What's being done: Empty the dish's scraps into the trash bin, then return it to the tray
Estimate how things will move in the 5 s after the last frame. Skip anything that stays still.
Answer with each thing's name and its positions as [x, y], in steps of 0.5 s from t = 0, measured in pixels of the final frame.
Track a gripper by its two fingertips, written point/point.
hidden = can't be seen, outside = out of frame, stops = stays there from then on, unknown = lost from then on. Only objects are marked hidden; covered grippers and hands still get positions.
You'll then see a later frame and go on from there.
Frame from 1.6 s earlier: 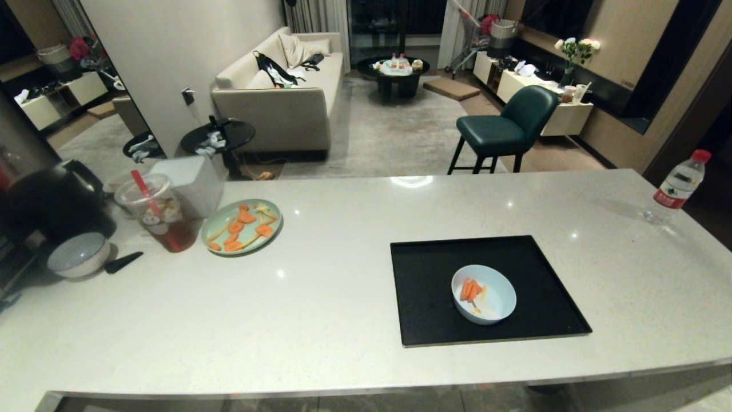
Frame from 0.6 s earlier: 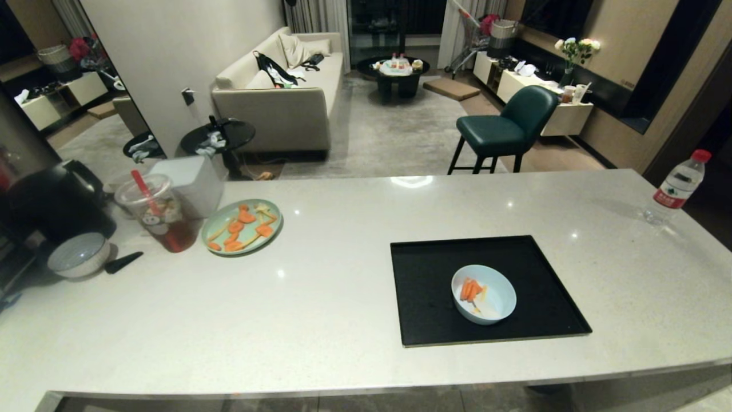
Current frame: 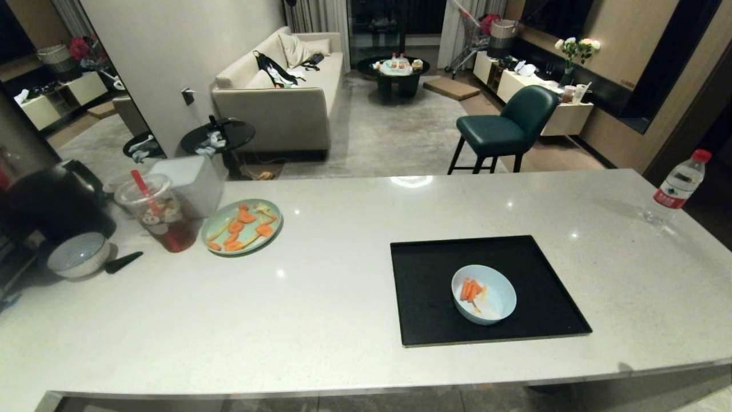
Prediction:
robot's right gripper: outside [616, 269]/[643, 270] [528, 269]/[568, 277] [485, 277]/[531, 289] [494, 285]/[546, 297] [510, 287]/[566, 300] [507, 292]/[562, 308] [497, 290]/[550, 306] [483, 291]/[534, 306] [485, 294]/[537, 309] [492, 297]/[527, 307]

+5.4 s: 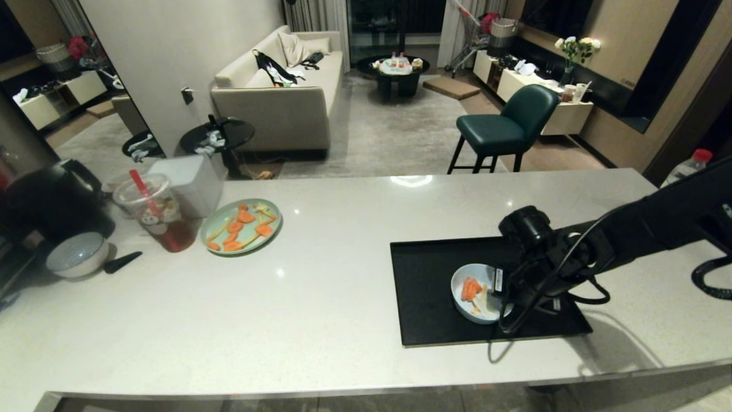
light blue bowl: [483, 293] [484, 294] [485, 289] [489, 289] [516, 319] [577, 389] [607, 411] stops
carrot and vegetable scraps: [476, 293] [476, 294] [477, 289] [481, 289] [503, 321] [558, 390] [584, 411] [587, 411] hidden hidden hidden
robot's right gripper: [507, 303]/[509, 304] [507, 305]/[509, 306] [509, 298]/[511, 298] [515, 290]/[517, 291] [543, 324]/[545, 325] outside outside outside stops

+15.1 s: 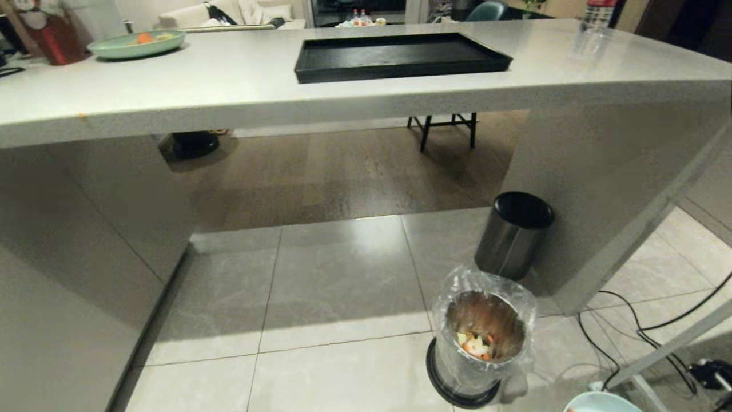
light blue bowl: [610, 411] [610, 411] [610, 411] [609, 411] [609, 411] [589, 395] [563, 373] [557, 357] [561, 358] [569, 365] [572, 363]
carrot and vegetable scraps: hidden hidden hidden hidden [588, 411] [569, 398] [543, 378] [537, 361] [540, 361] [547, 364] [550, 362]
robot's right gripper: outside outside outside outside outside [618, 408]/[621, 408] [586, 370]/[589, 370] [581, 352]/[584, 352] [583, 353]/[586, 354] [596, 369]/[599, 369] [598, 366]/[600, 366]

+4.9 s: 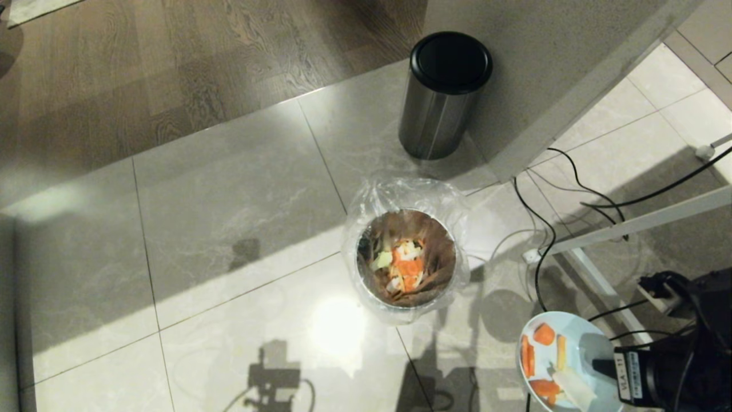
light blue bowl: [573, 366] [569, 356] [545, 274] [520, 225] [492, 195] [461, 178] [434, 177] [414, 196] [409, 212] [421, 205] [433, 199]
carrot and vegetable scraps: [550, 365] [548, 354] [528, 276] [502, 231] [476, 203] [448, 183] [424, 183] [404, 206] [397, 224] [409, 218] [421, 212]
robot's right gripper: [598, 367]/[600, 367] [595, 358]/[598, 358] [578, 274]/[581, 275] [549, 220]/[552, 220] [523, 189]/[526, 189] [491, 153]/[494, 152] [464, 151]/[467, 149] [434, 169]/[436, 166] [433, 185]/[435, 183] [447, 179]/[449, 176] [454, 164]/[456, 162]

